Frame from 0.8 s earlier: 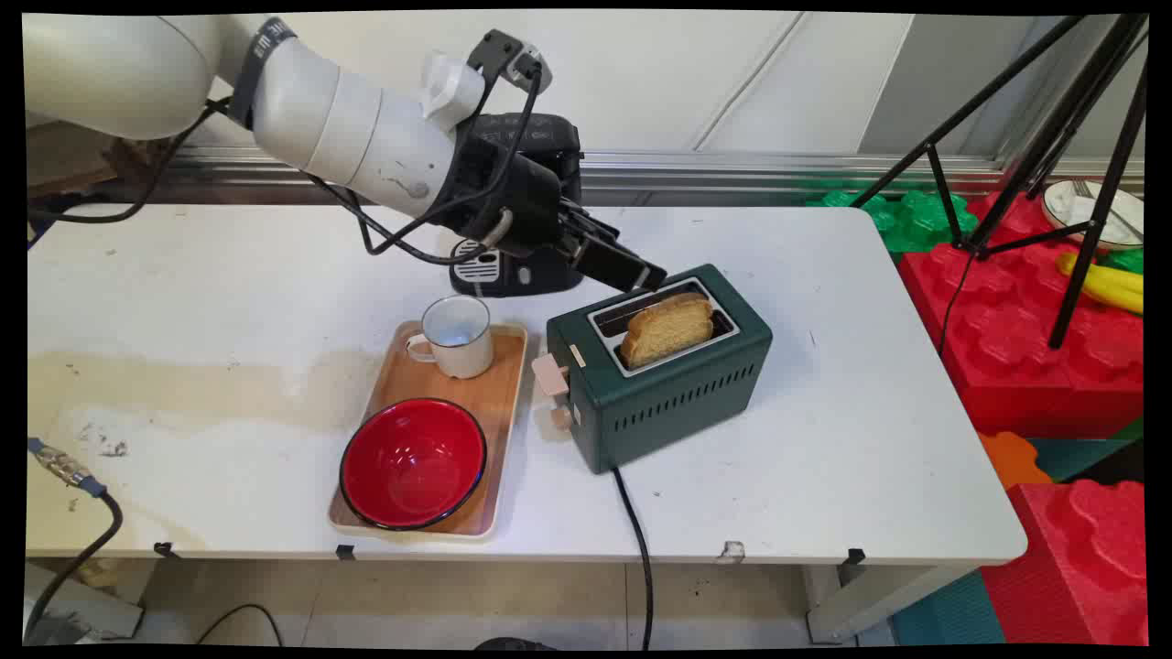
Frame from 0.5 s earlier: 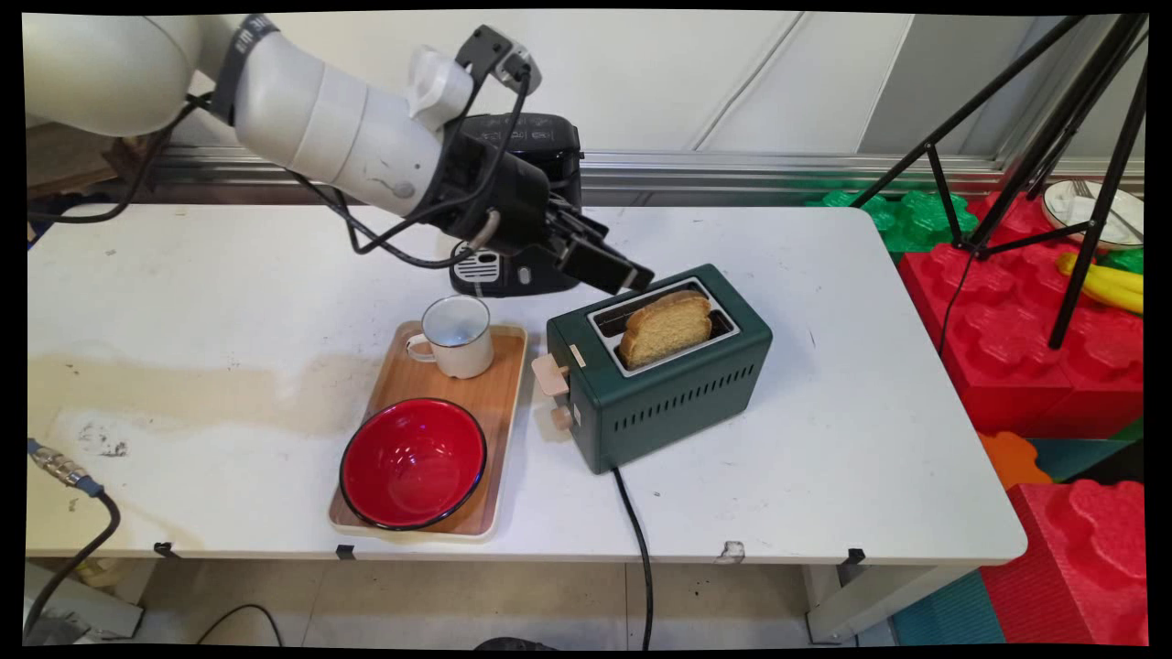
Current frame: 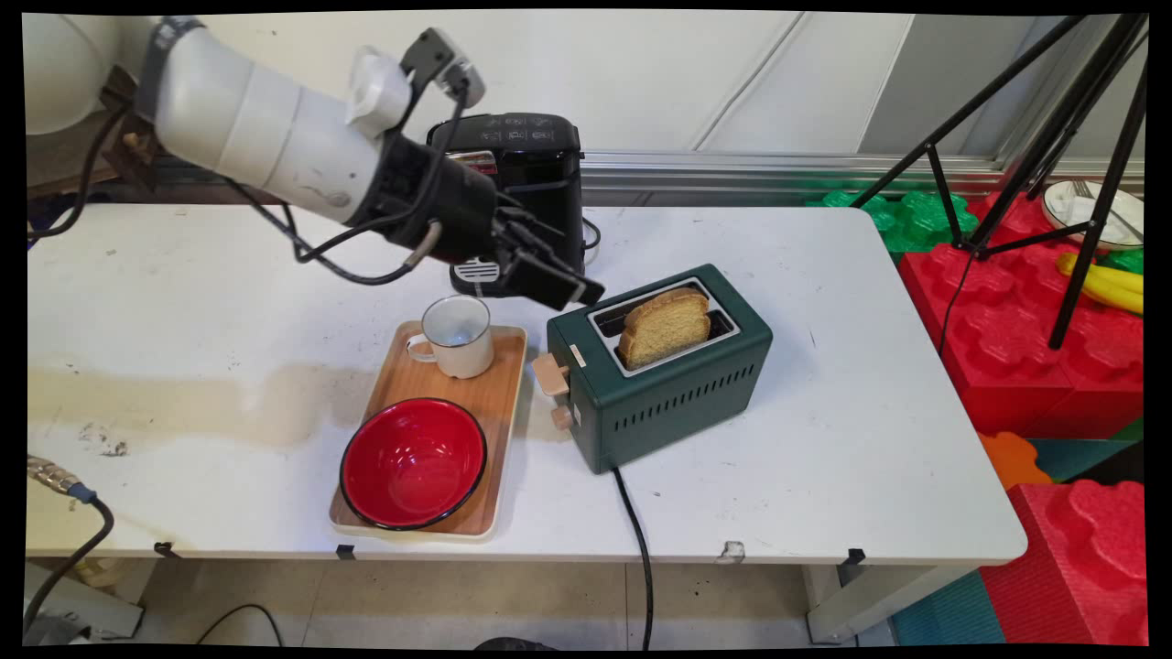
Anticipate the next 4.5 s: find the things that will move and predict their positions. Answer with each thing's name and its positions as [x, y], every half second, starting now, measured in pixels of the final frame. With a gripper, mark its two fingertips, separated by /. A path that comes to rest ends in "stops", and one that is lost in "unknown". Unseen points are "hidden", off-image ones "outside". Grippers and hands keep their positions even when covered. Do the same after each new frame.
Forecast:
beige toaster lever: [549, 375] [549, 375] [549, 375] [549, 375] [549, 375] [549, 375] [550, 377] [551, 385] [552, 394] [553, 401]
black robot gripper: [595, 297]/[560, 242] [563, 319]/[538, 263] [537, 341]/[517, 286] [530, 348]/[521, 318] [533, 354]/[532, 336] [538, 361]/[542, 352] [546, 371]/[548, 362] [547, 381]/[549, 372] [545, 392]/[548, 383] [544, 399]/[548, 390]

